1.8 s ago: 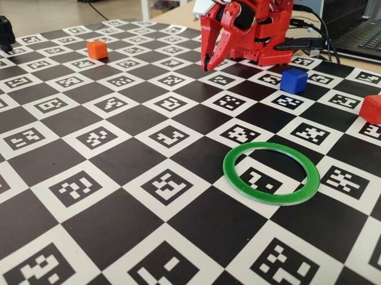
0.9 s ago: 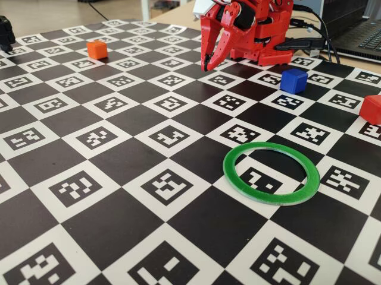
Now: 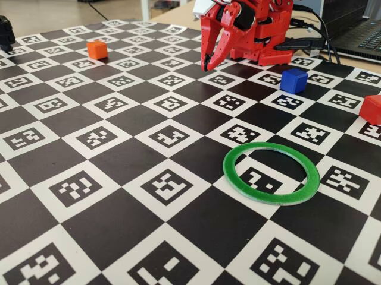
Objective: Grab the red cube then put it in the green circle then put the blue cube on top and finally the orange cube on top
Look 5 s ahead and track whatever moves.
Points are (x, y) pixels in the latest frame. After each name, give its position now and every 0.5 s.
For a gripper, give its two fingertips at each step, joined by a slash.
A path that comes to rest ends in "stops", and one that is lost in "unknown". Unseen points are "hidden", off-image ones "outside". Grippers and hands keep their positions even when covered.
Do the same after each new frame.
red robot gripper: (208, 70)/(204, 71) (208, 70)/(204, 71) (208, 70)/(204, 70) (209, 69)/(205, 69) (215, 65)/(211, 64) outside outside outside (380, 10)/(354, 7) (380, 49)/(374, 45) (380, 75)/(374, 68)

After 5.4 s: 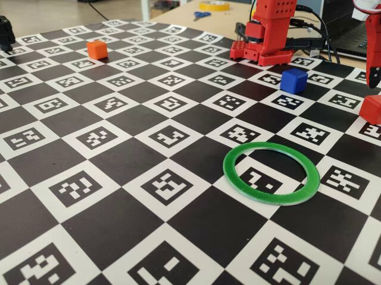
red cube: (374, 110) (374, 110) (374, 110) (373, 105) (371, 94) (369, 83) (358, 59) (341, 45) (323, 46) (306, 85) (289, 121)
red robot gripper: (380, 96)/(373, 88) (380, 107)/(368, 98) (380, 118)/(364, 107) (380, 114)/(363, 104) (380, 105)/(361, 94) (379, 95)/(360, 85) (364, 74)/(350, 63) (333, 61)/(337, 49) (303, 62)/(323, 47) (283, 100)/(306, 83) (265, 136)/(290, 115)

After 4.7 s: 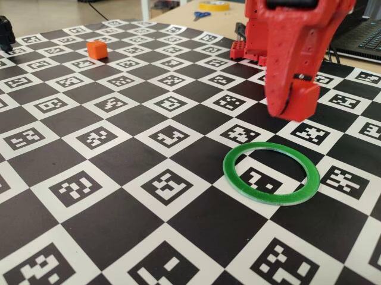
red cube: (299, 101) (282, 135) (276, 149) (278, 155) (279, 159) stops
red robot gripper: (274, 116)/(299, 97) (259, 149)/(284, 128) (253, 164)/(280, 143) (256, 169)/(282, 149) (258, 174)/(283, 152) (246, 181)/(283, 154) (240, 178)/(283, 148) (242, 123)/(285, 109) (217, 72)/(260, 67) (186, 51)/(234, 55) (153, 33)/(205, 41)

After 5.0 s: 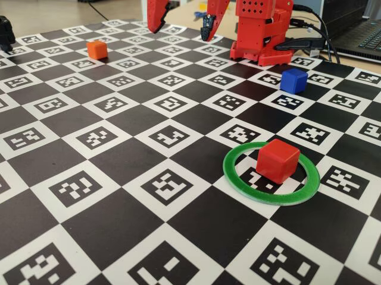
red robot gripper: (153, 33)/(205, 41) (188, 0)/(233, 8) (233, 0)/(267, 8) (269, 14)/(296, 18) (288, 23)/(310, 27) (302, 42)/(316, 43) (293, 59)/(313, 54) (298, 65)/(321, 64) (289, 77)/(313, 74) (277, 83)/(306, 80) (278, 86)/(304, 82)

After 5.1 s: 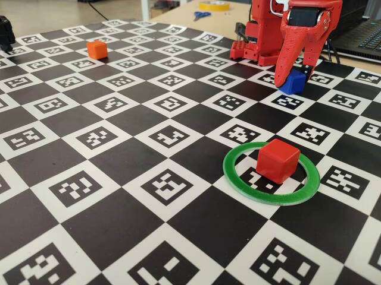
blue cube: (292, 82) (291, 82) (291, 82) (292, 81) (293, 81) (292, 77) (290, 71) (289, 66) (310, 54) (319, 66) (313, 84)
red robot gripper: (278, 87)/(304, 82) (278, 90)/(300, 83) (278, 94)/(295, 84) (280, 94)/(295, 84) (282, 93)/(295, 83) (281, 89)/(294, 78) (279, 85)/(293, 73) (277, 80)/(291, 67) (295, 69)/(311, 53) (299, 84)/(321, 64) (290, 102)/(316, 81)

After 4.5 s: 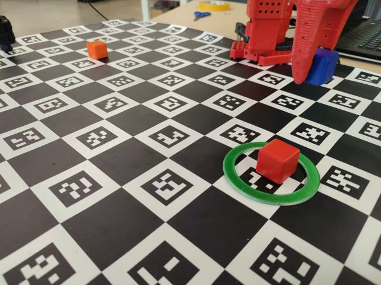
blue cube: (319, 66) (313, 84) (306, 102) (299, 119) (296, 123) (292, 127) (290, 131) (289, 133) (288, 136) stops
red robot gripper: (299, 84)/(321, 64) (290, 102)/(316, 81) (281, 119)/(310, 98) (272, 137)/(304, 115) (269, 141)/(301, 119) (267, 146)/(298, 123) (264, 149)/(295, 126) (263, 151)/(294, 128) (261, 153)/(293, 129) (253, 156)/(293, 133) (243, 159)/(292, 135)

